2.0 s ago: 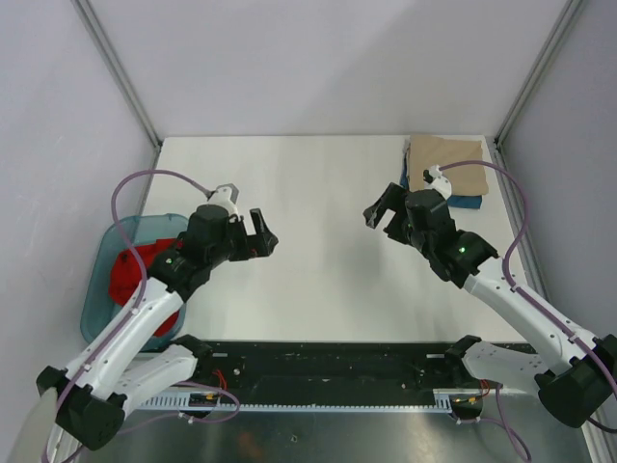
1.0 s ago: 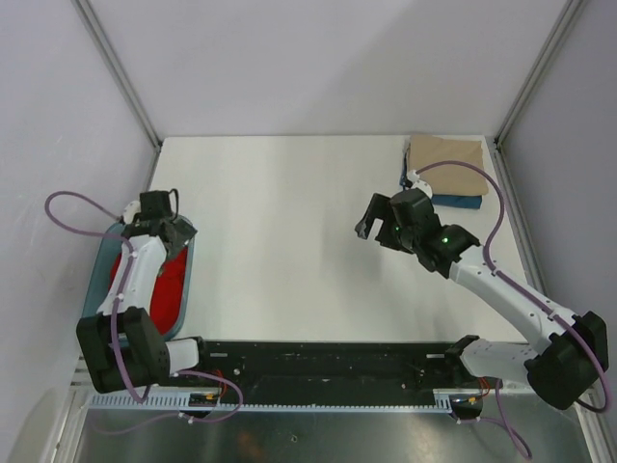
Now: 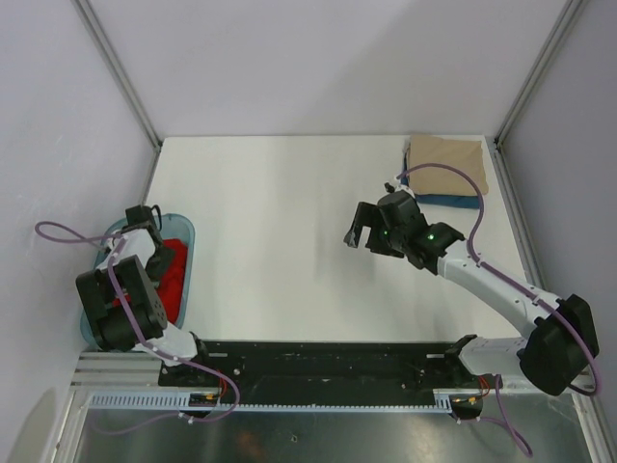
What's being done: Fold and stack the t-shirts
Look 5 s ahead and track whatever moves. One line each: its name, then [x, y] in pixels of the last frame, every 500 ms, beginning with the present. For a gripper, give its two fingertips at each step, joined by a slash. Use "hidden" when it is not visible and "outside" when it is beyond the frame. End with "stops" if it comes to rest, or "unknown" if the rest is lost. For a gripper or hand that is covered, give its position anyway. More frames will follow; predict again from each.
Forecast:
red t-shirt: [148, 287] [147, 273] [173, 175] [293, 204] [310, 234] [310, 235] [310, 235] [312, 234] [315, 229] [309, 226] [308, 226]
robot's left gripper: [157, 285]/[165, 269] [146, 256]/[147, 255] [175, 157]/[177, 155] [284, 180]/[292, 179] [254, 207]/[286, 206] [252, 261]/[274, 259] [276, 257]/[293, 255] [287, 253]/[294, 251] [252, 224]/[252, 224] [227, 229]/[227, 229] [232, 224]/[232, 224]
robot's right gripper: [346, 240]/[377, 246] [344, 242]/[374, 248] [348, 233]/[377, 240] [376, 216]/[405, 228] [359, 238]/[391, 246] [329, 251]/[357, 255] [336, 255]/[359, 260] [338, 259]/[354, 263] [377, 237]/[377, 237] [373, 208]/[387, 213] [346, 257]/[355, 258]

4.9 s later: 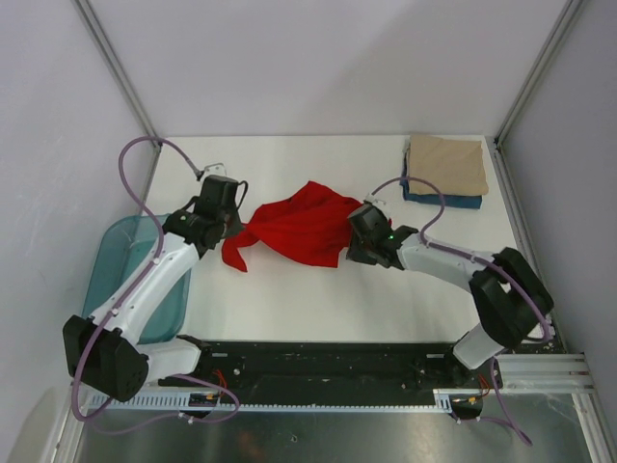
red t-shirt: [308, 226] [308, 226] [308, 225] [308, 217] [304, 220] [308, 235] [308, 236] [305, 235] [297, 249] [294, 236] [305, 107]
robot's left gripper: [232, 224]/[232, 224] [232, 222]/[232, 222] [232, 220]/[232, 220] [237, 214]/[237, 214] [230, 204]/[230, 204] [222, 223]/[222, 223] [222, 223]/[222, 223] [221, 226]/[221, 226] [190, 224]/[190, 224] [184, 204]/[184, 204] [208, 42]/[208, 42]
robot's right gripper: [349, 255]/[357, 256] [335, 256]/[344, 258] [331, 251]/[331, 251] [363, 233]/[363, 233] [366, 223]/[366, 223] [356, 267]/[369, 269] [342, 286]/[356, 289] [356, 290]/[356, 290] [418, 238]/[418, 238] [420, 199]/[420, 199] [417, 75]/[417, 75]

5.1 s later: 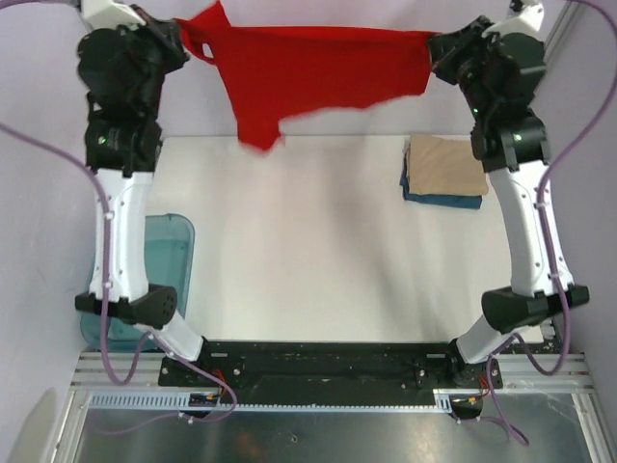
red t-shirt: [308, 70] [304, 145] [302, 212] [302, 212] [302, 212] [302, 212] [299, 212] [295, 213] stops
teal plastic bin: [138, 282] [138, 282] [138, 282] [138, 282] [138, 282] [138, 282] [137, 283] [128, 296] [124, 300] stops
robot's left gripper: [177, 21]/[177, 21] [224, 205]/[224, 205] [227, 263]/[247, 253] [221, 216]/[233, 210] [220, 197]/[231, 193] [224, 196]/[227, 195] [197, 217]/[197, 217] [190, 234]/[190, 234] [187, 219]/[204, 207] [214, 234]/[222, 228] [216, 274]/[223, 269]
robot's right gripper: [432, 39]/[432, 39] [396, 204]/[396, 204] [395, 236]/[411, 244] [387, 237]/[400, 243] [375, 231]/[386, 236] [372, 233]/[383, 238] [370, 230]/[381, 235] [371, 231]/[383, 235] [376, 230]/[391, 236] [396, 232]/[407, 237] [408, 260]/[416, 264]

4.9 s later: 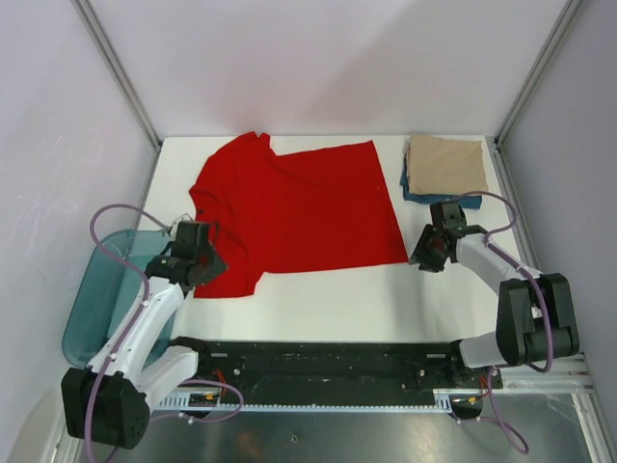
robot's left gripper: [216, 271]/[223, 266] [216, 277]/[222, 272] [208, 288]/[215, 282] [205, 300]/[216, 291] [221, 295]/[222, 294] [218, 293]/[218, 293] [213, 309]/[213, 309] [206, 275]/[206, 275] [209, 244]/[209, 244] [205, 228]/[205, 228] [203, 227]/[203, 227]
robot's right gripper: [410, 263]/[418, 267] [403, 260]/[411, 264] [405, 260]/[405, 260] [418, 252]/[418, 252] [420, 250]/[420, 250] [419, 253]/[419, 253] [423, 272]/[423, 272] [413, 244]/[413, 244] [399, 218]/[399, 218] [398, 214]/[398, 214] [403, 215]/[403, 215]

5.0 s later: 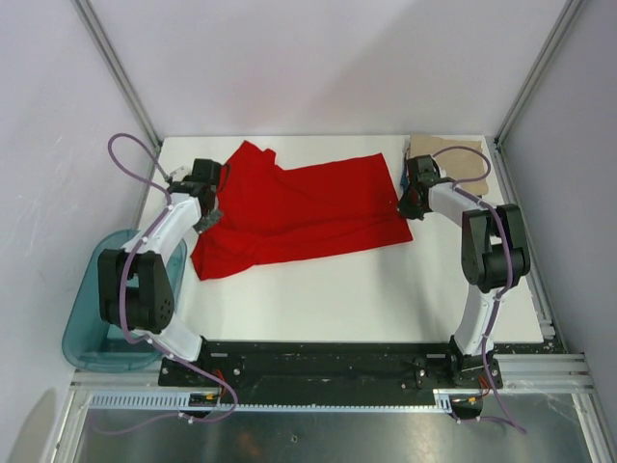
robot's left gripper: [203, 227]/[203, 227] [202, 227]/[202, 227] [204, 236]/[204, 236] [203, 271]/[203, 271] [201, 283]/[201, 283] [200, 257]/[200, 257] [207, 237]/[207, 237] [205, 233]/[205, 233] [206, 234]/[206, 234] [208, 233]/[208, 233] [211, 218]/[211, 218]
robot's right gripper: [403, 215]/[403, 215] [400, 208]/[400, 208] [403, 210]/[403, 210] [421, 241]/[421, 241] [416, 247]/[416, 247] [406, 222]/[406, 222] [405, 215]/[405, 215] [404, 212]/[404, 212] [399, 204]/[406, 208] [397, 210]/[401, 212] [398, 226]/[400, 227]

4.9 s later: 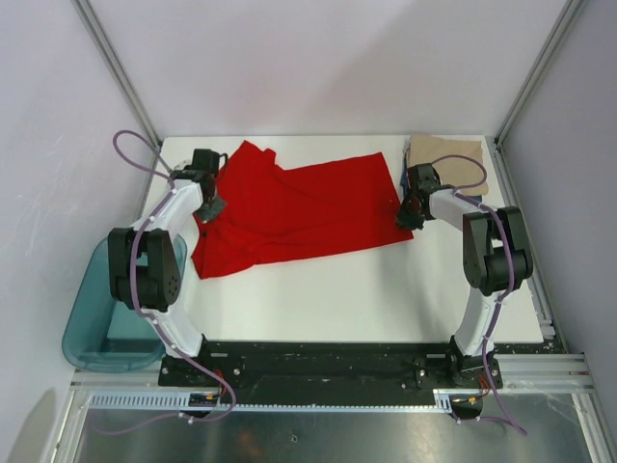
robot's left gripper: [210, 219]/[210, 219] [210, 215]/[222, 208] [232, 246]/[243, 237] [241, 246]/[248, 240] [252, 219]/[252, 219] [243, 235]/[252, 229] [236, 256]/[250, 245] [243, 253]/[253, 244] [249, 238]/[249, 238] [260, 220]/[260, 220] [255, 222]/[270, 216]

